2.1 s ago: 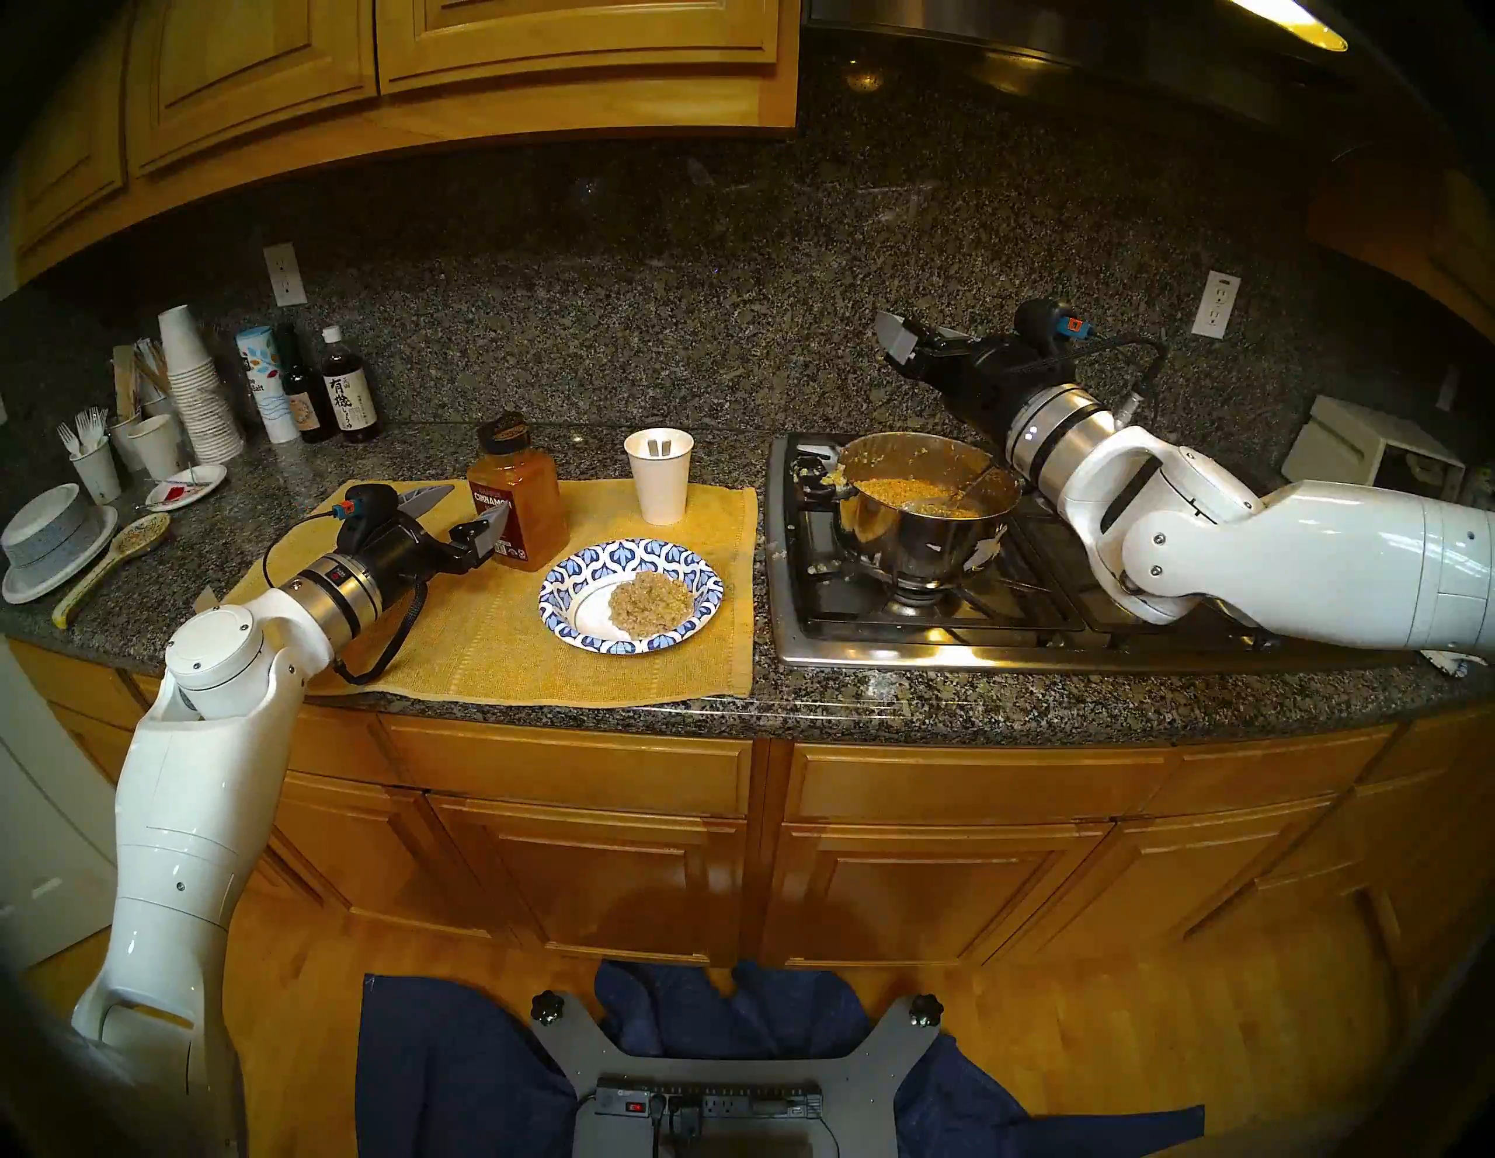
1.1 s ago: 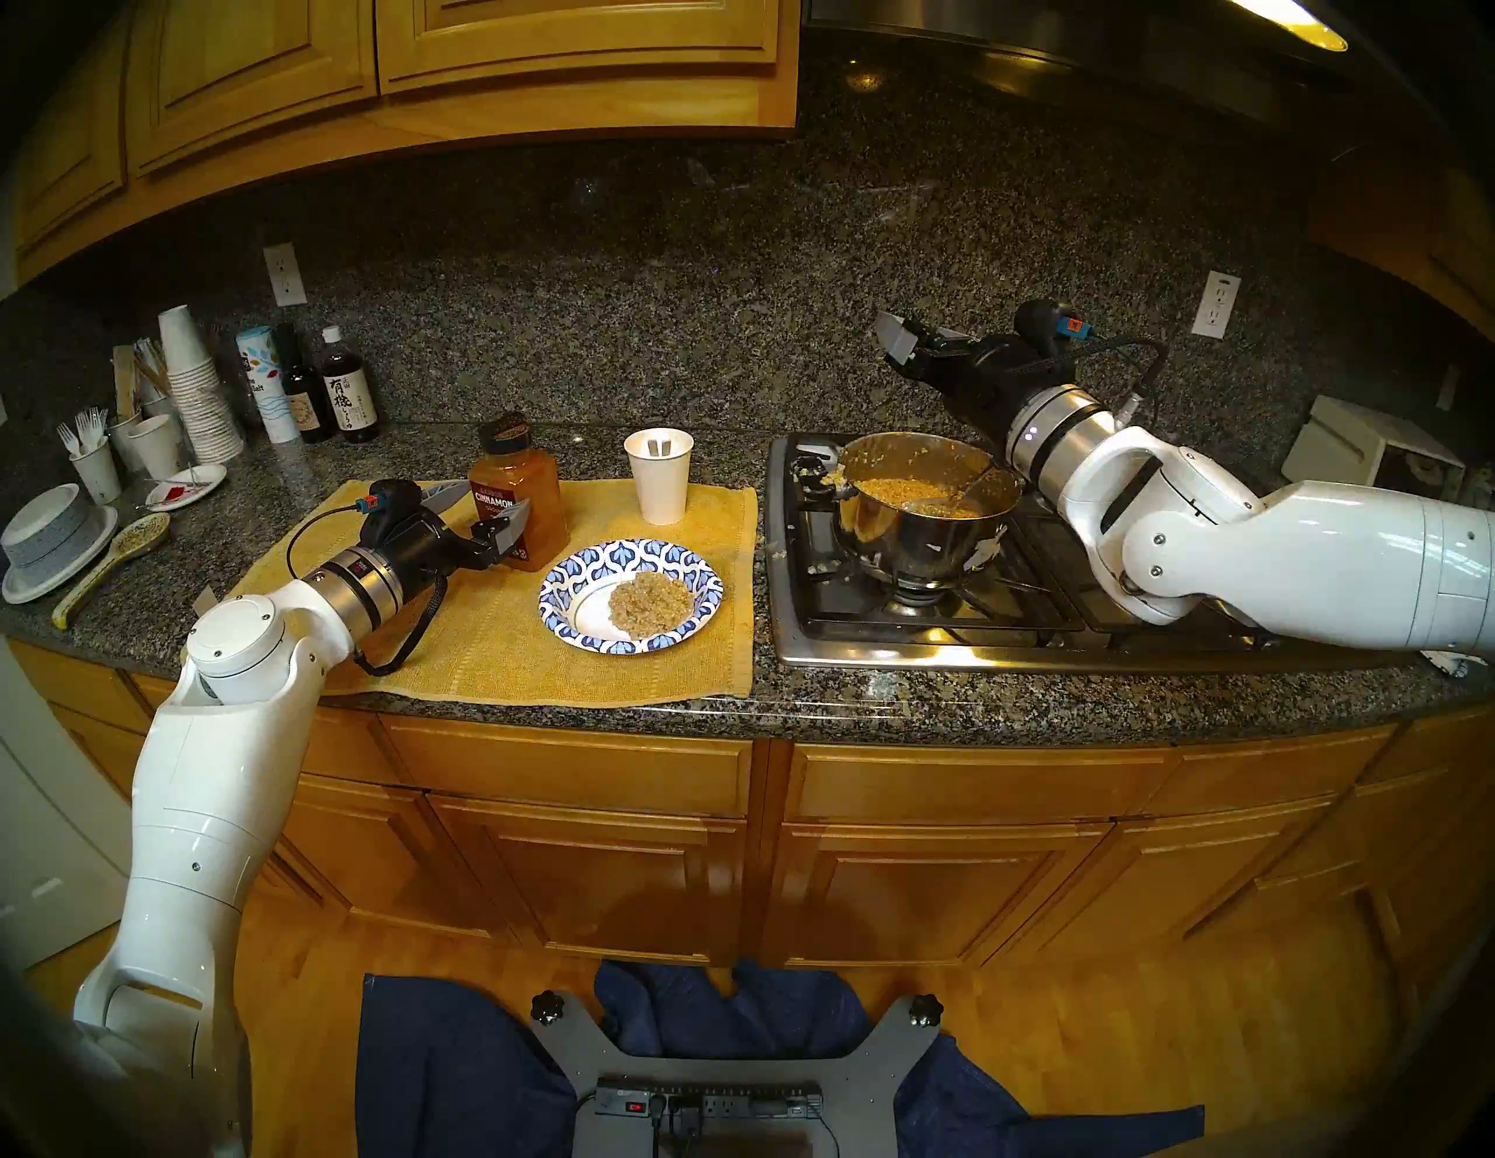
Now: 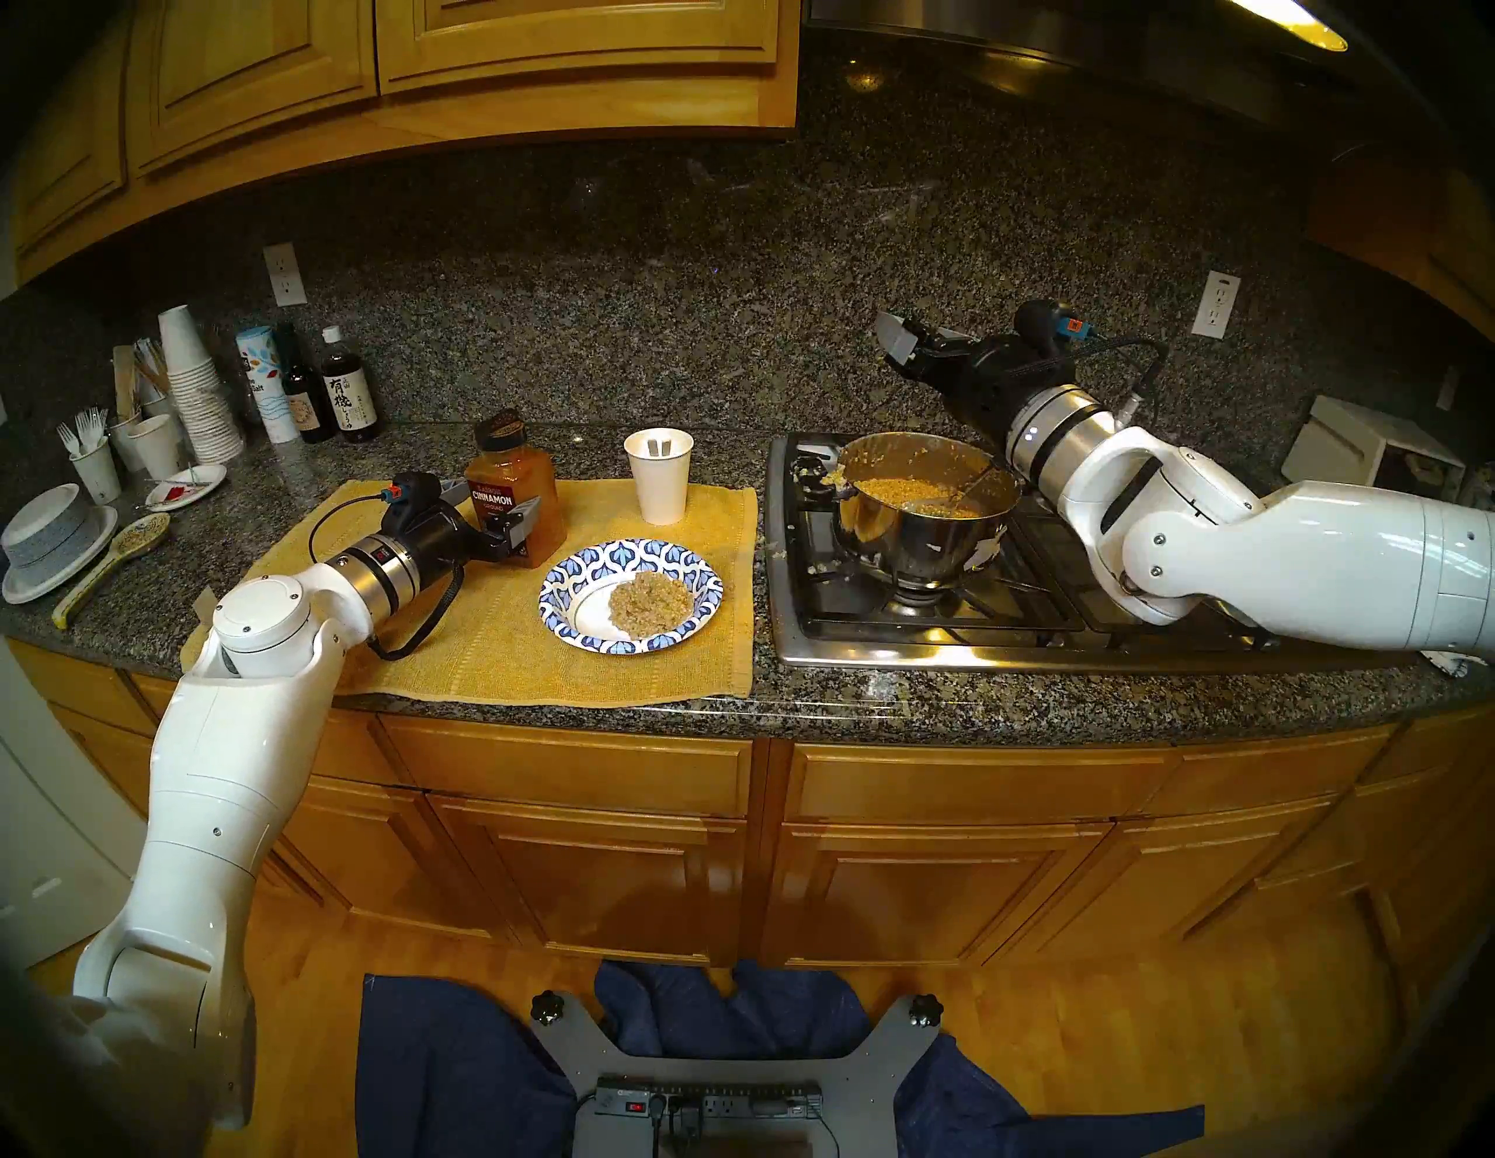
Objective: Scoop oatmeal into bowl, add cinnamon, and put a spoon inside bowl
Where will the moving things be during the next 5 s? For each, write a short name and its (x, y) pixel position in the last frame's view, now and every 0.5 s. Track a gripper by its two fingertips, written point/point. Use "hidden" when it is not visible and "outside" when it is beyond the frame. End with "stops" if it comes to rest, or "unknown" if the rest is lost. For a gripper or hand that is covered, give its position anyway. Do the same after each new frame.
cinnamon jar with black lid: (514, 493) (514, 493) (514, 490) (519, 486) (525, 482) (531, 494) (538, 511) (547, 516) (559, 505) (572, 495) (583, 490)
robot's left gripper: (461, 489)/(514, 509) (465, 492)/(517, 512) (475, 495)/(511, 510) (483, 473)/(515, 493) (483, 477)/(513, 507) (488, 481)/(513, 521) (497, 493)/(515, 538) (511, 509)/(522, 553) (525, 501)/(531, 544) (544, 485)/(546, 528) (556, 477)/(555, 517)

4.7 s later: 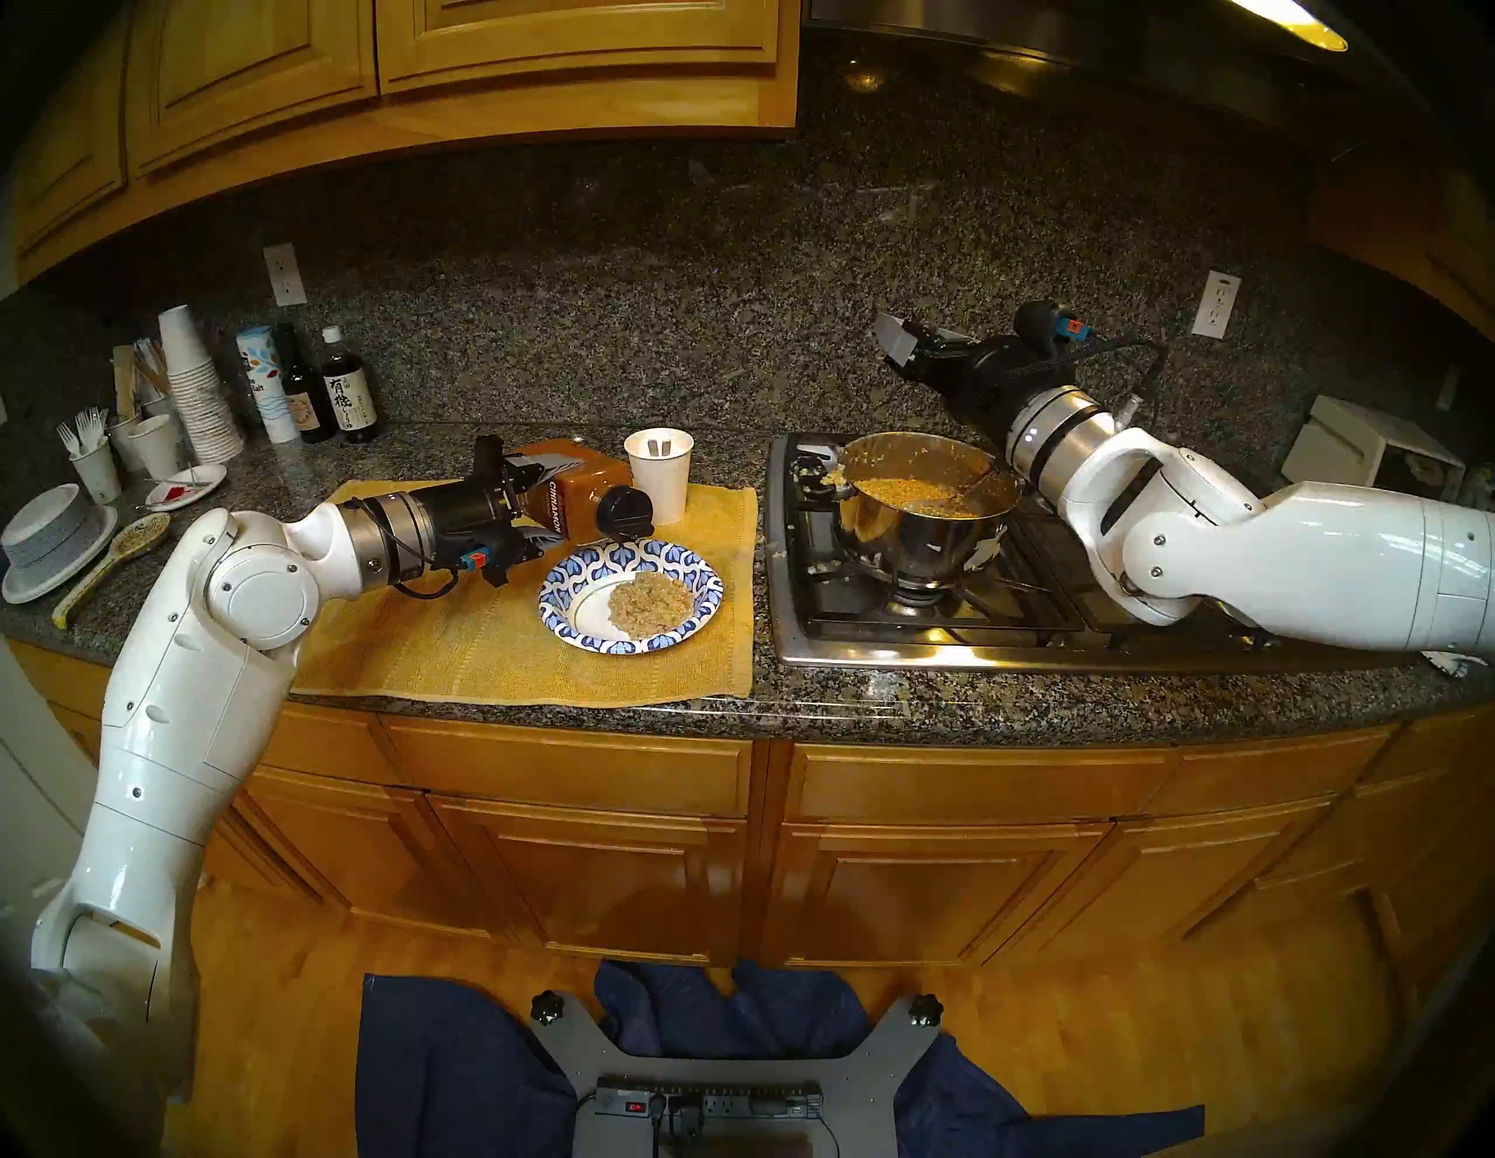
cinnamon jar with black lid: (577, 490) (587, 489) (597, 489) (599, 480) (596, 469) (603, 473) (612, 487) (612, 489) (614, 481) (614, 469) (594, 446)
robot's left gripper: (548, 481)/(548, 523) (563, 475)/(560, 514) (578, 475)/(572, 513) (576, 476)/(568, 512) (565, 457)/(557, 491) (577, 458)/(567, 490) (589, 481)/(577, 509) (586, 481)/(574, 508) (586, 471)/(575, 498) (583, 474)/(575, 502) (561, 437)/(567, 474)

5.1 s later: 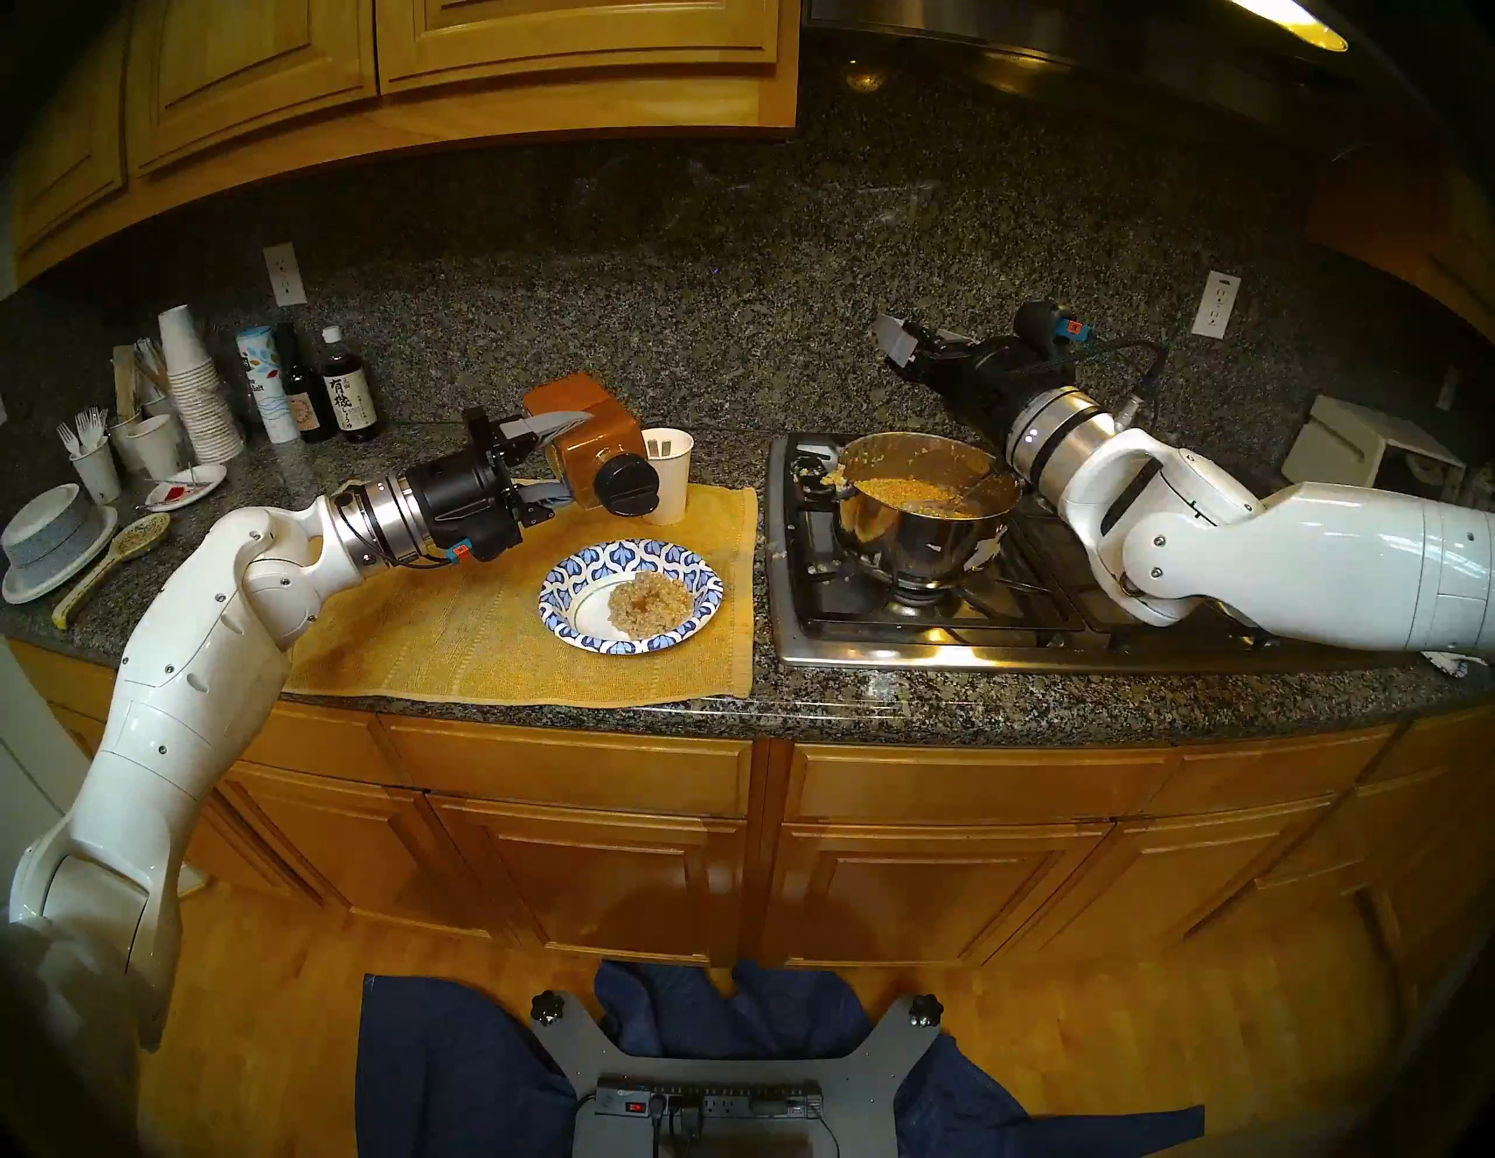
cinnamon jar with black lid: (589, 441) (576, 443) (558, 430) (535, 395) (502, 376) (497, 412) (492, 448) (490, 471) (488, 486) (486, 497) (486, 509)
robot's left gripper: (555, 438)/(562, 476) (547, 461)/(558, 501) (515, 427)/(536, 470) (488, 400)/(518, 441) (461, 386)/(498, 422) (453, 391)/(490, 418) (452, 438)/(484, 451) (441, 476)/(470, 484) (446, 489)/(475, 501) (447, 501)/(478, 513) (446, 510)/(477, 523)

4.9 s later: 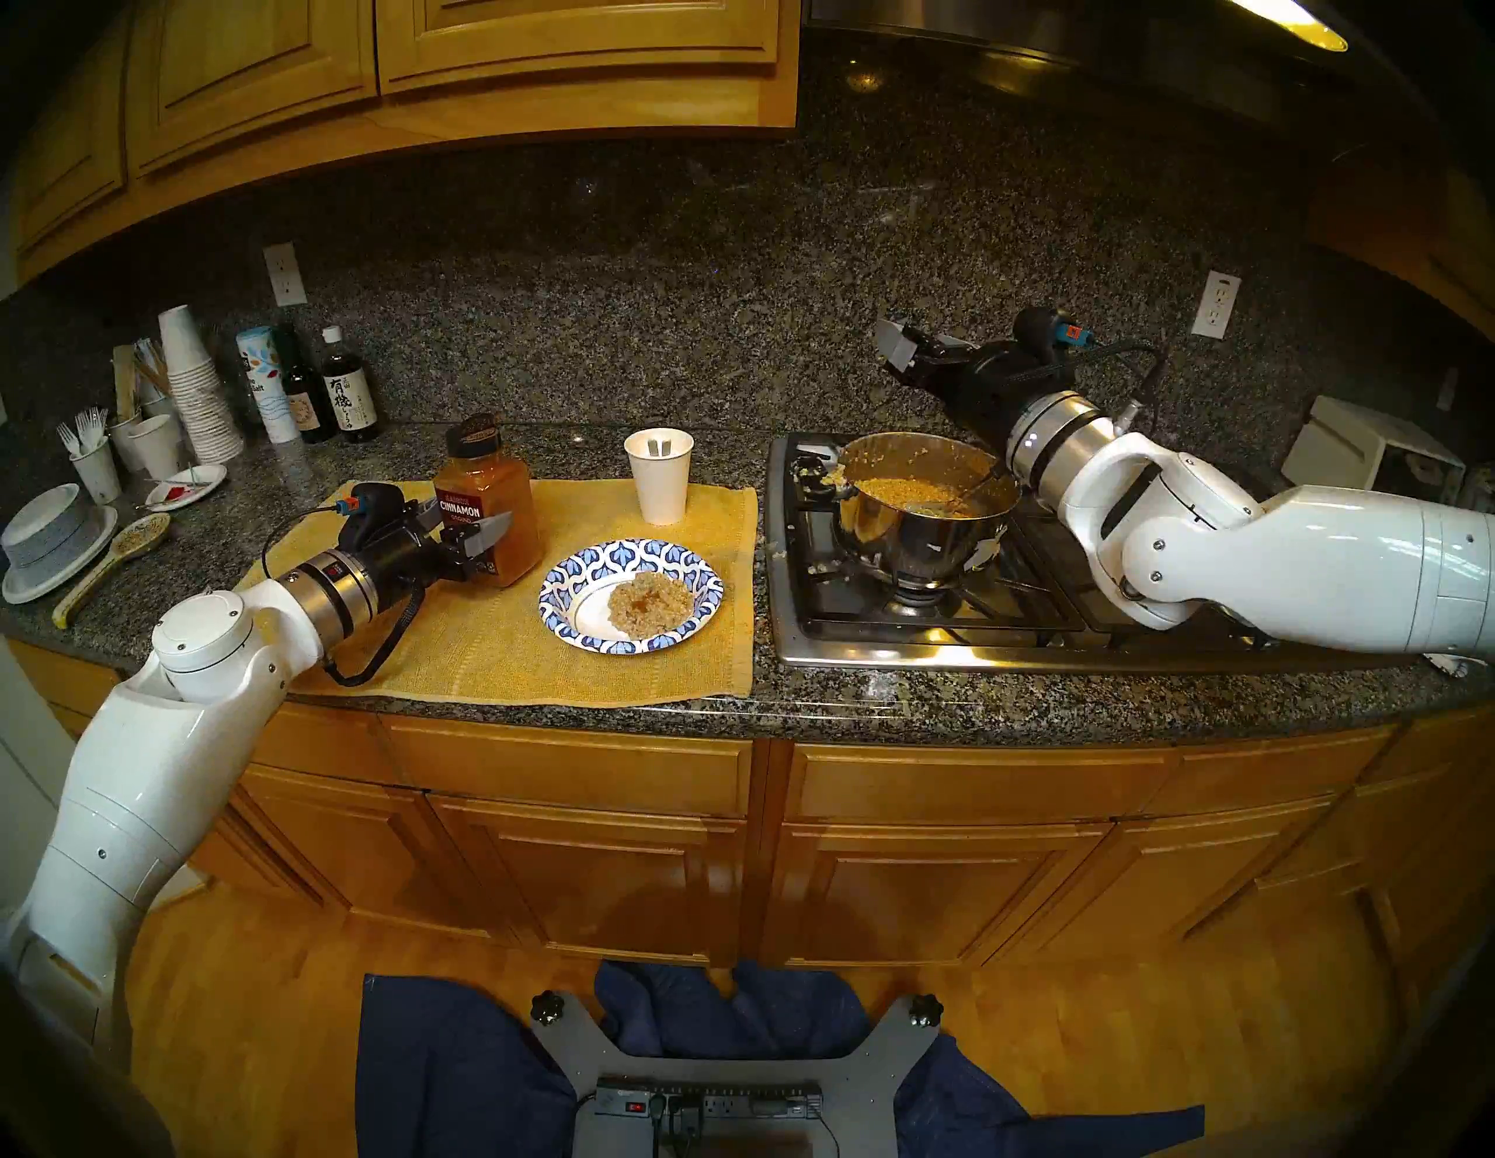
robot's left gripper: (446, 508)/(477, 521) (446, 519)/(476, 532) (439, 512)/(480, 530) (426, 464)/(479, 488) (403, 397)/(460, 420) (444, 323)/(502, 350) (542, 373)/(597, 400) (561, 427)/(598, 445) (594, 455)/(624, 470) (593, 437)/(621, 450) (591, 437)/(611, 446)

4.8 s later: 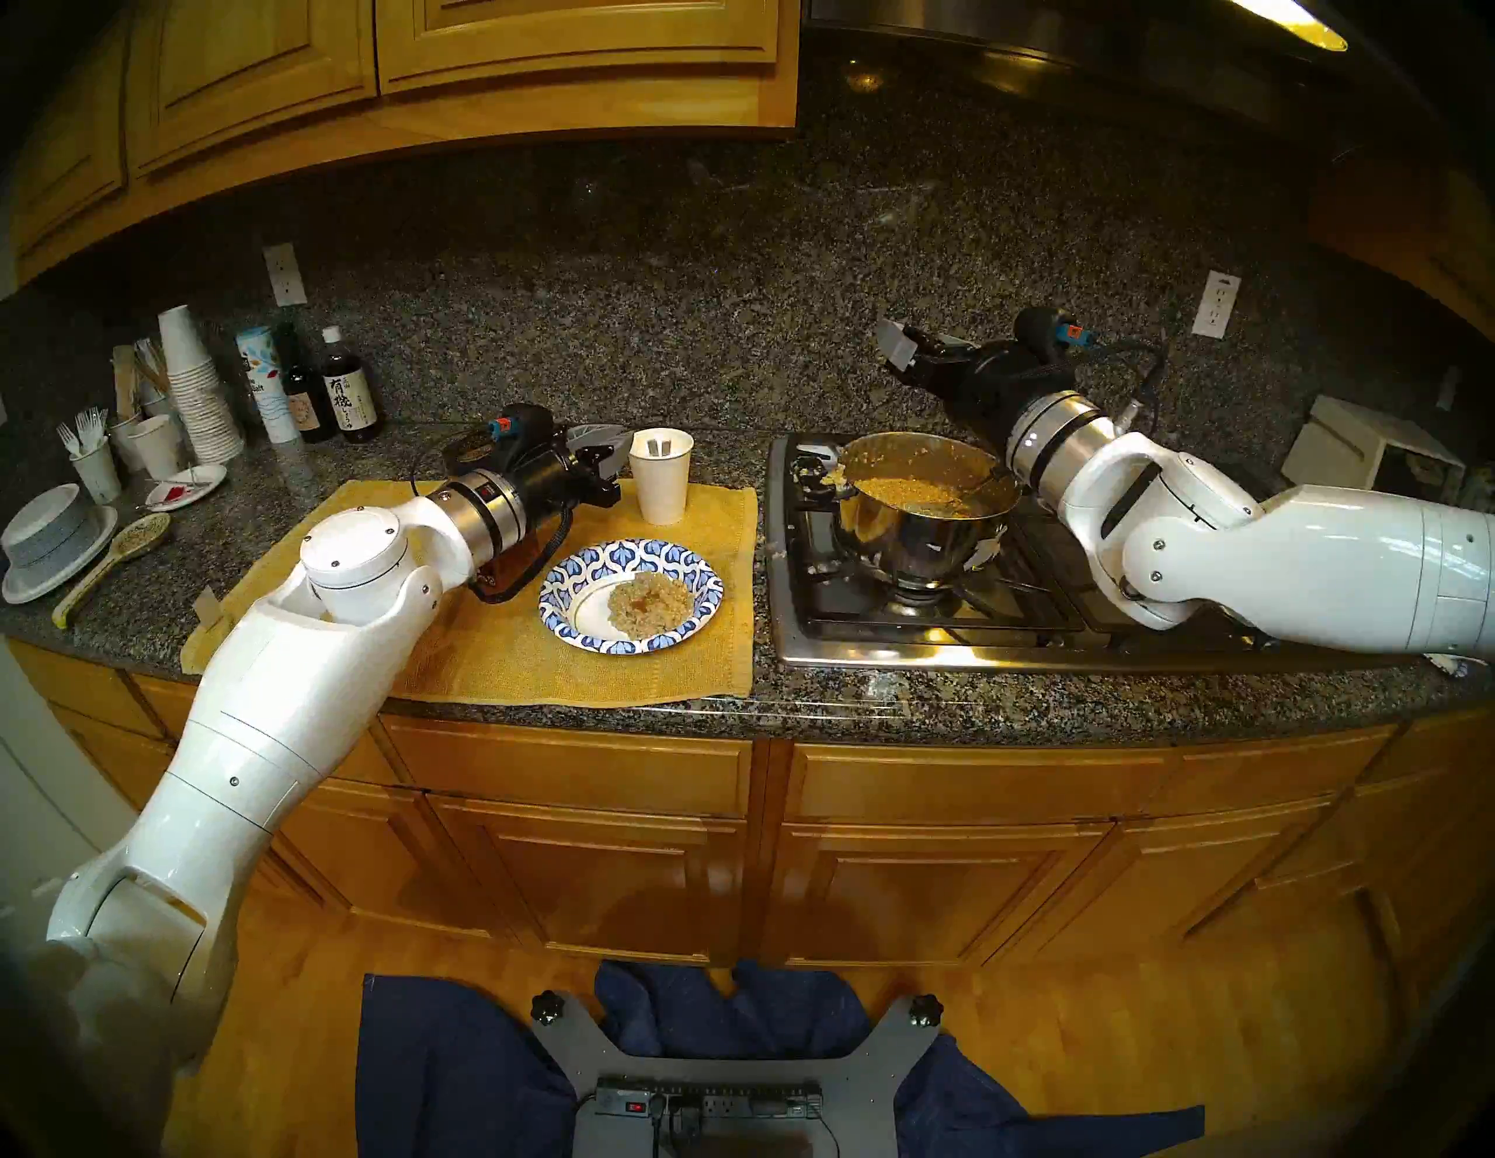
white plastic spoon: (663, 474) (663, 474) (663, 474) (663, 474) (663, 474) (663, 474) (663, 474) (663, 470) (663, 454) (662, 433) (651, 381)
robot's left gripper: (593, 435)/(613, 444) (593, 440)/(613, 449) (603, 442)/(622, 450) (614, 444)/(632, 453) (616, 449)/(634, 459) (619, 445)/(637, 455) (620, 445)/(638, 455) (628, 446)/(641, 453) (627, 440)/(628, 441) (622, 424)/(623, 424) (620, 379)/(622, 380)

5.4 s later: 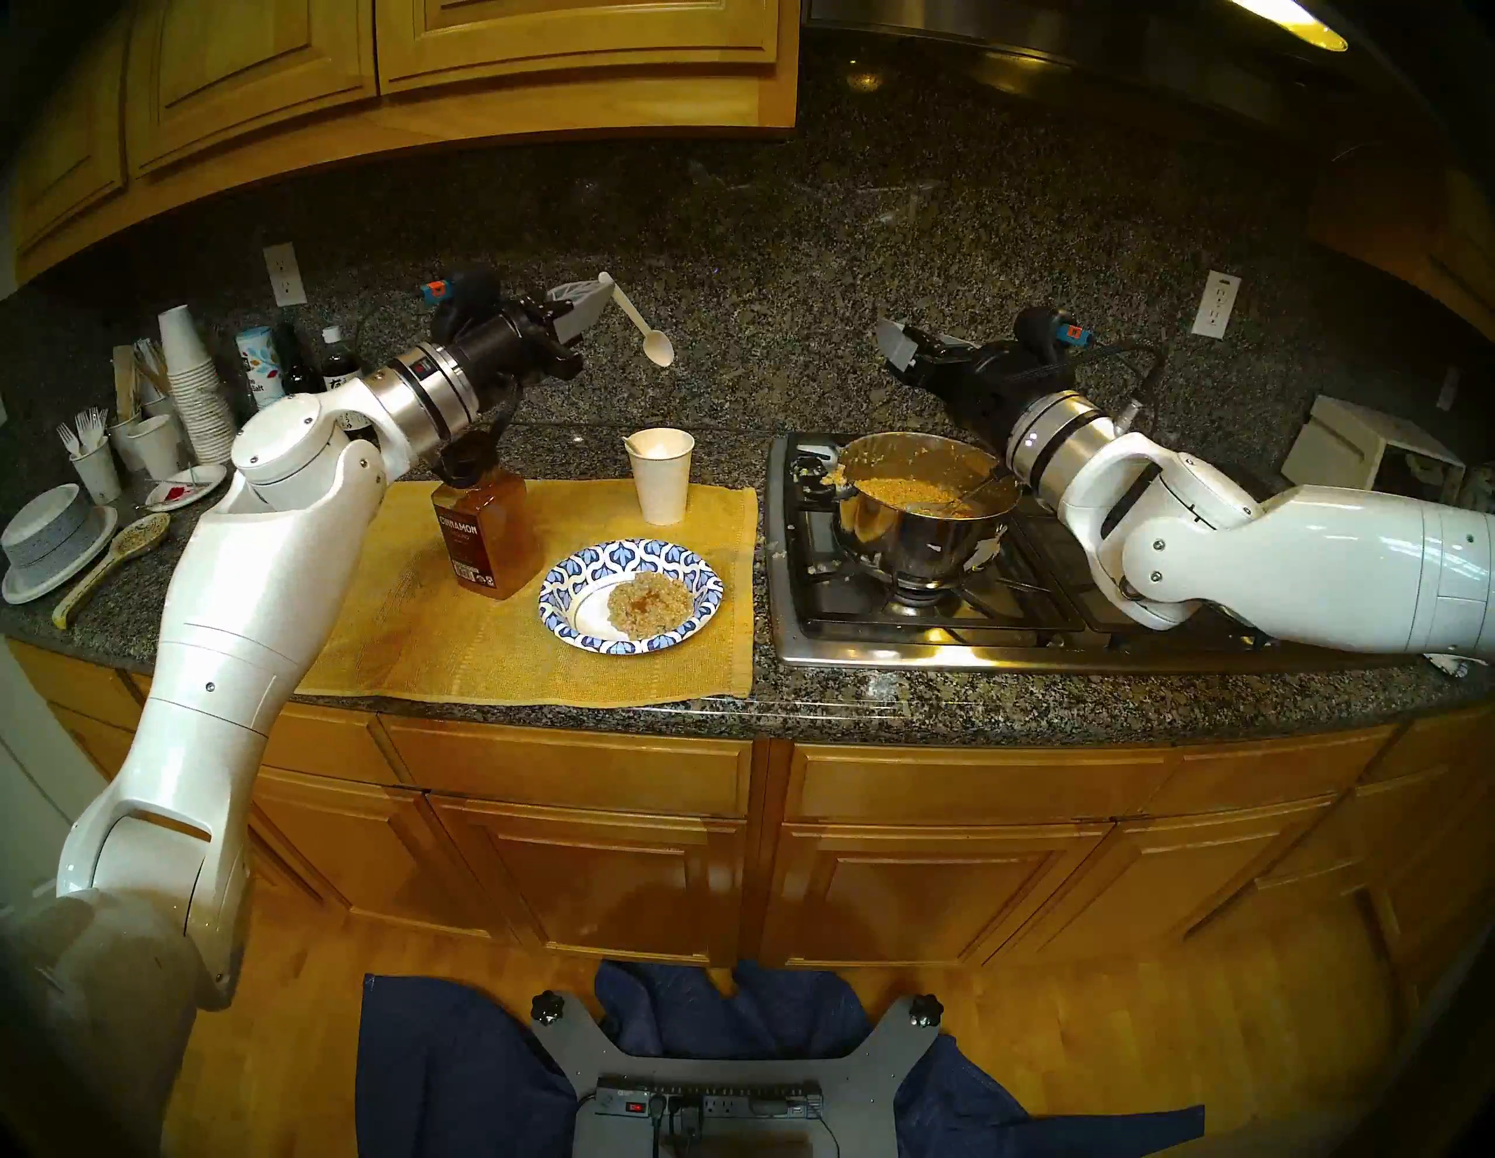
white plastic spoon: (638, 322) (607, 360) (591, 427) (581, 486) (577, 520) (577, 535) (581, 544) (586, 553) (588, 566) (587, 577) (580, 579)
robot's left gripper: (587, 308)/(589, 309) (535, 317)/(536, 318) (515, 386)/(517, 387) (501, 452)/(503, 453) (504, 499)/(505, 500) (504, 512)/(505, 512) (504, 533)/(505, 533) (513, 544)/(514, 545) (514, 562)/(515, 562) (505, 583)/(510, 585) (477, 549)/(509, 563)

